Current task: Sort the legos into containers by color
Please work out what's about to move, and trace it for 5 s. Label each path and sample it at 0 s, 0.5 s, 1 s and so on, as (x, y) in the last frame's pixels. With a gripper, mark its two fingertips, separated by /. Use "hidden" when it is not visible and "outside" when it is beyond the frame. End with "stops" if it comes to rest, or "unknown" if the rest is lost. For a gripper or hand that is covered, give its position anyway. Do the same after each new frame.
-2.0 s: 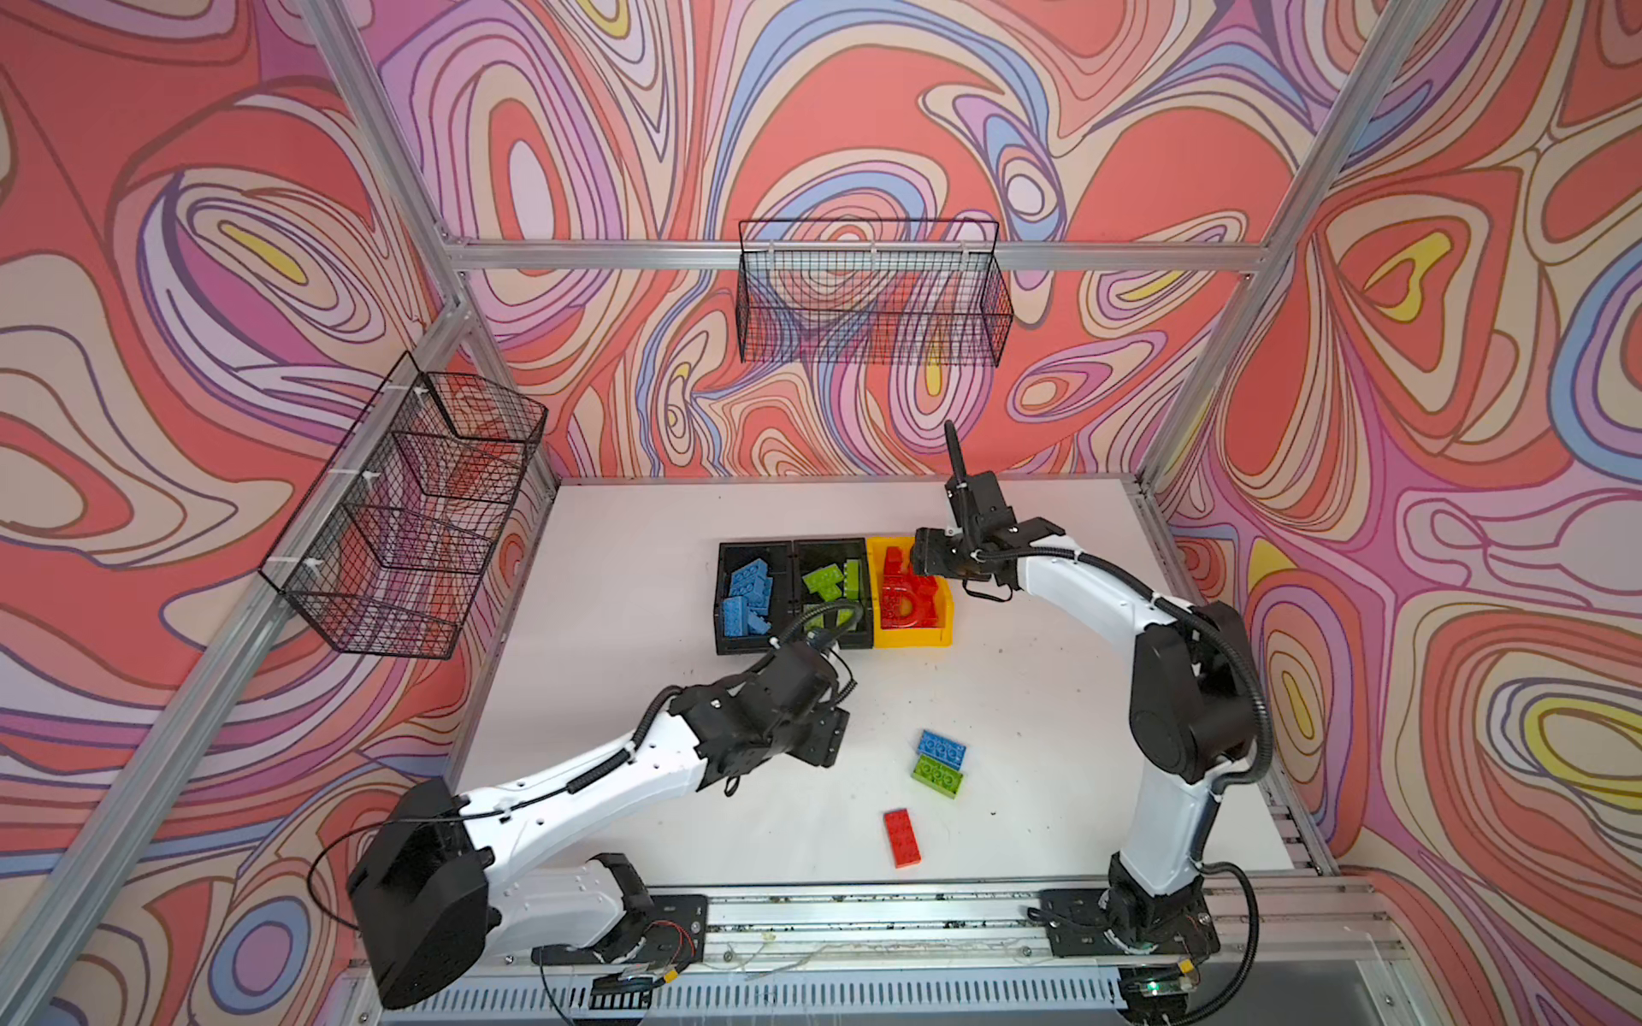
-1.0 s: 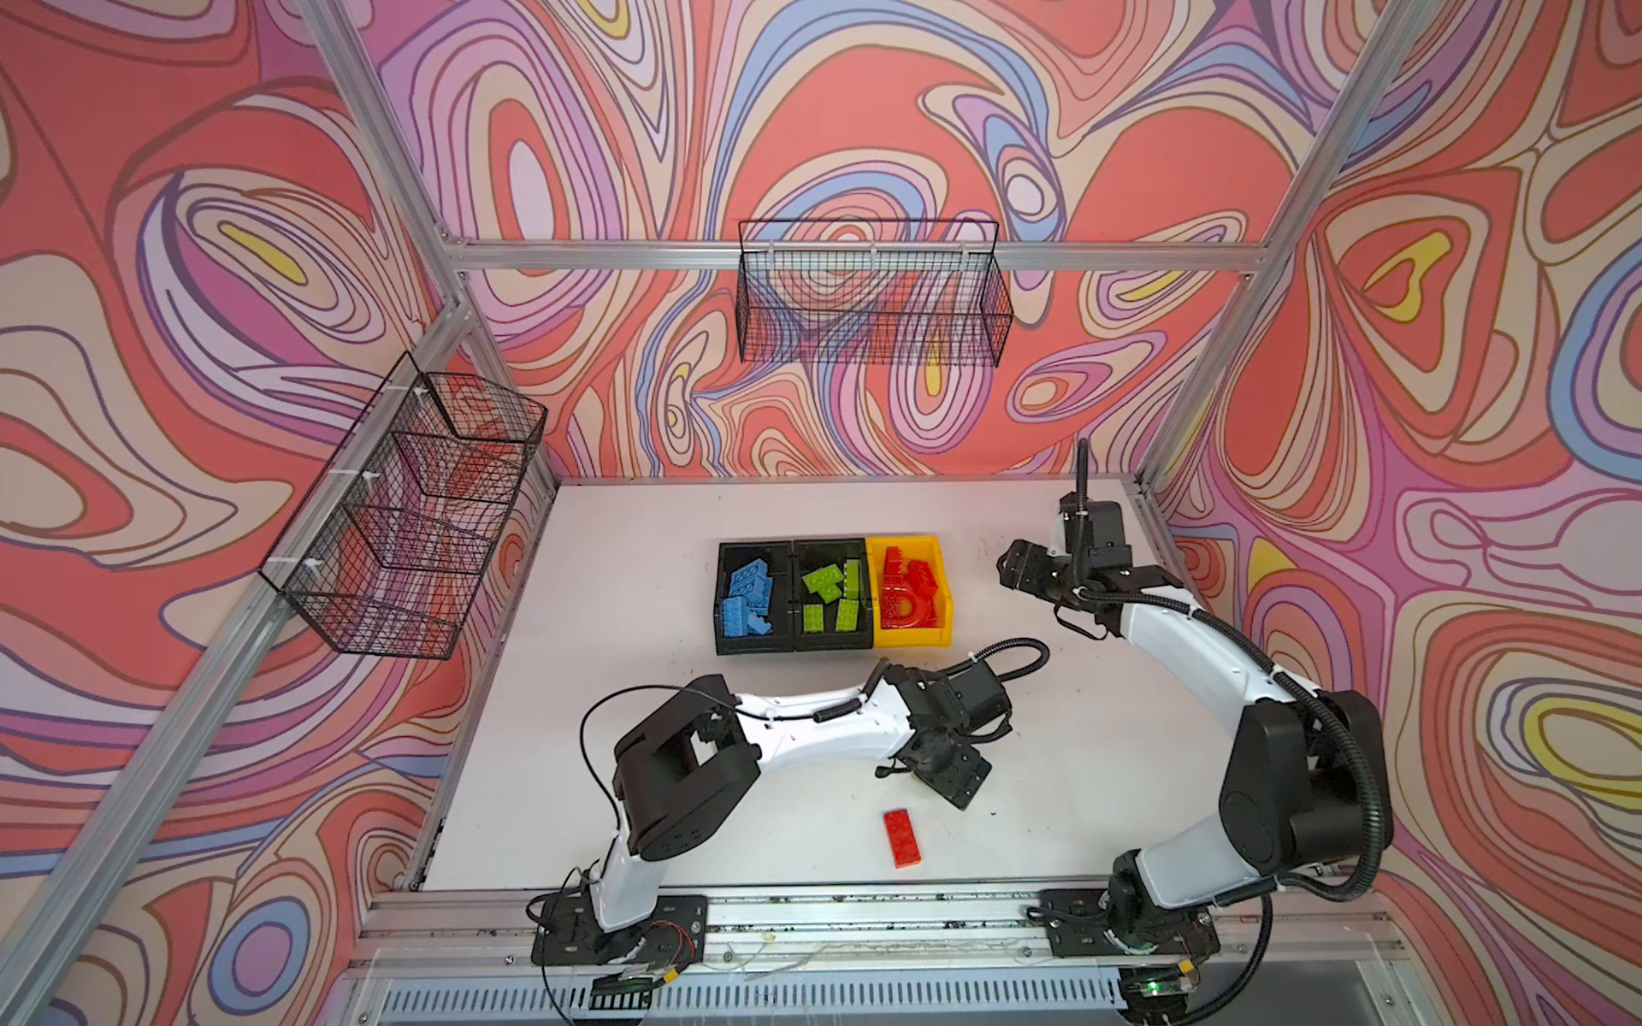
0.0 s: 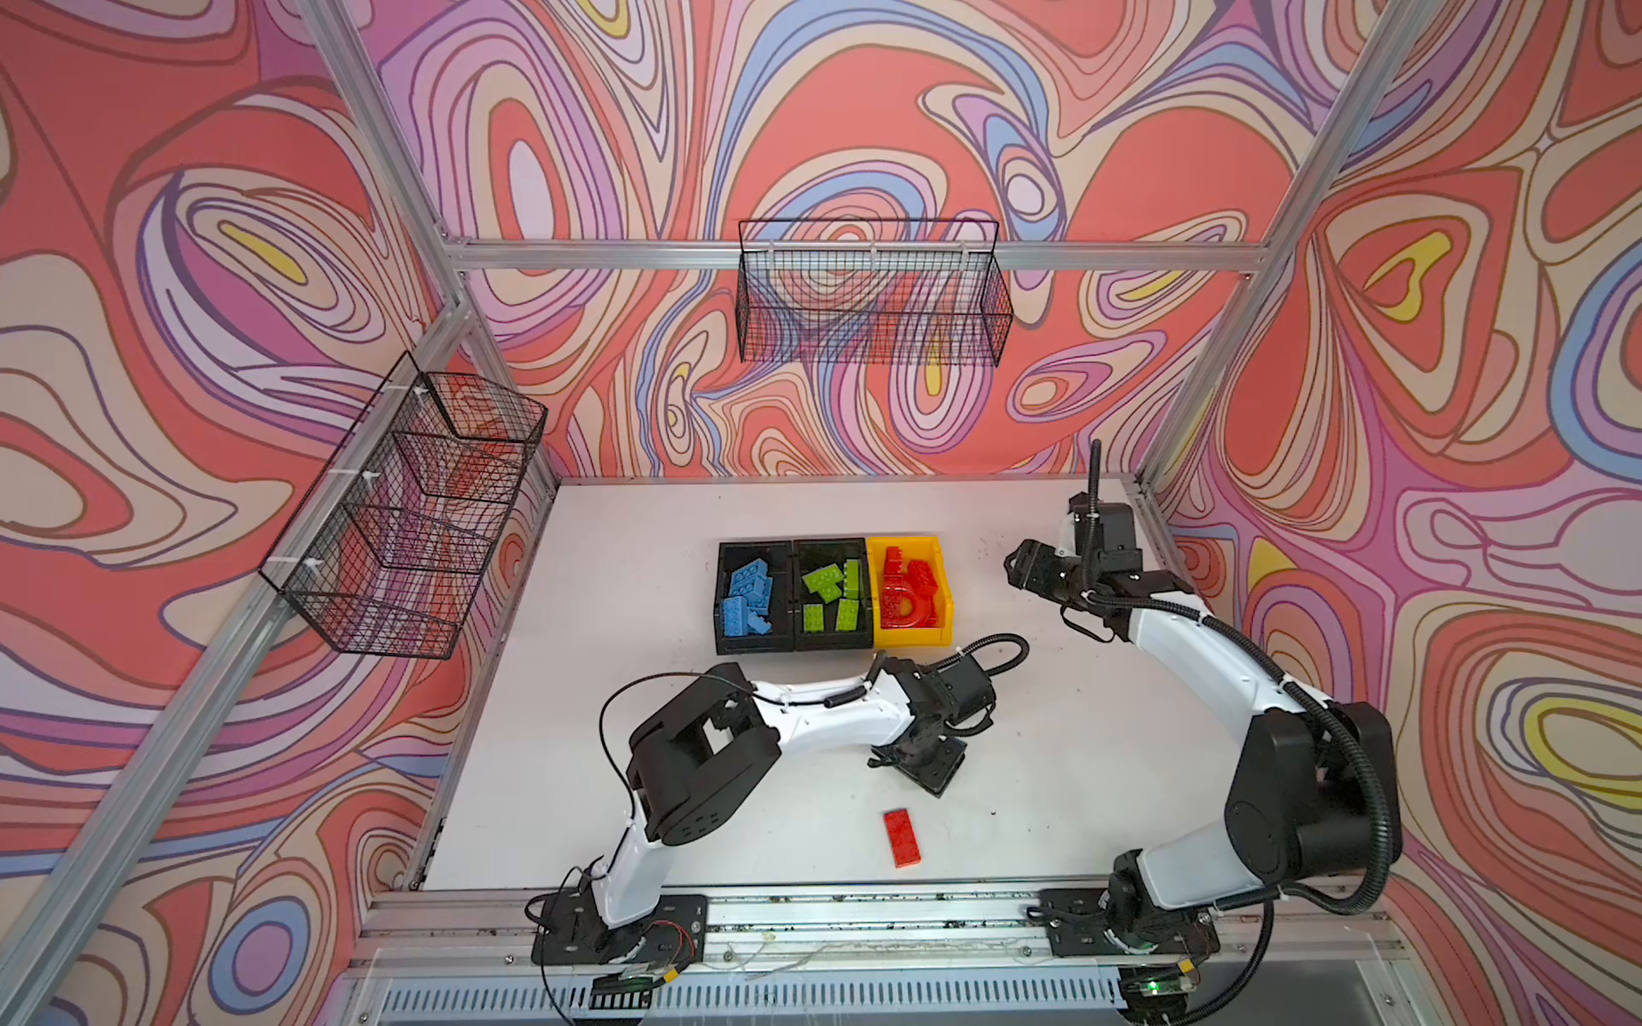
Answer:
blue lego brick: hidden hidden hidden (942, 739) hidden hidden hidden hidden (775, 610) stops
robot's left gripper: (904, 759)/(939, 782) (852, 678)/(888, 697) (819, 571)/(854, 584) (807, 555)/(854, 570) (755, 526)/(810, 538) (701, 571)/(755, 578) (663, 608)/(722, 610) (656, 656)/(712, 652) (699, 669)/(755, 675) (826, 712)/(879, 730) (873, 798)/(925, 823)
robot's right gripper: (1007, 561)/(1044, 576) (1002, 576)/(1037, 591) (976, 607)/(1018, 618) (932, 694)/(978, 687) (922, 748)/(962, 733) (932, 737)/(948, 731) (834, 626)/(850, 622) (758, 558)/(781, 556) (771, 574)/(806, 571) (931, 532)/(968, 542) (993, 548)/(1029, 563)

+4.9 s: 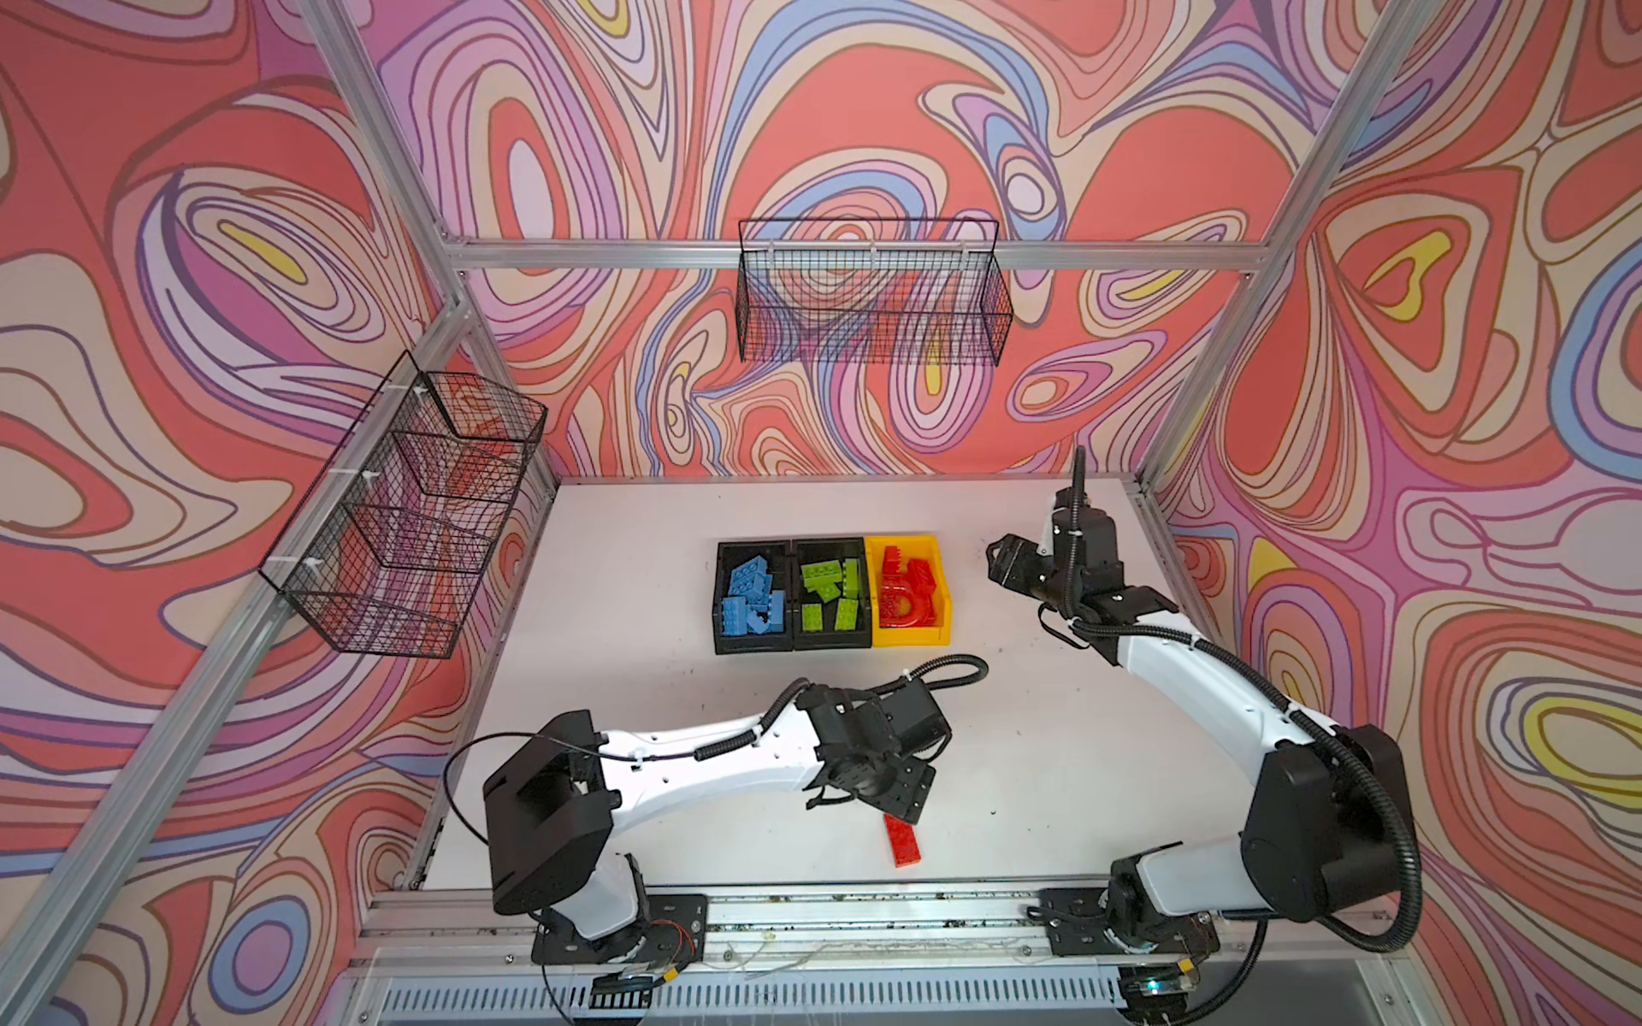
red lego brick: (900, 836) (900, 836) (900, 836) (891, 829) (877, 777) (859, 772) (872, 744) hidden (900, 605) stops
robot's left gripper: (867, 777)/(918, 801) (885, 823)/(934, 846) (887, 828)/(928, 843) (884, 819)/(911, 829) (877, 756)/(899, 765) (847, 757)/(879, 772) (872, 729)/(890, 738) (901, 558)/(921, 565) (858, 541)/(902, 554) (669, 584)/(734, 582) (605, 643)/(670, 630)
robot's right gripper: (988, 549)/(1024, 563) (990, 547)/(1024, 560) (995, 539)/(1029, 552) (999, 539)/(1034, 552) (1009, 549)/(1045, 563) (1008, 547)/(1044, 561) (1007, 549)/(1042, 564) (1008, 554)/(1043, 569) (1027, 561)/(1065, 577) (1049, 594)/(1096, 610) (1050, 595)/(1099, 608)

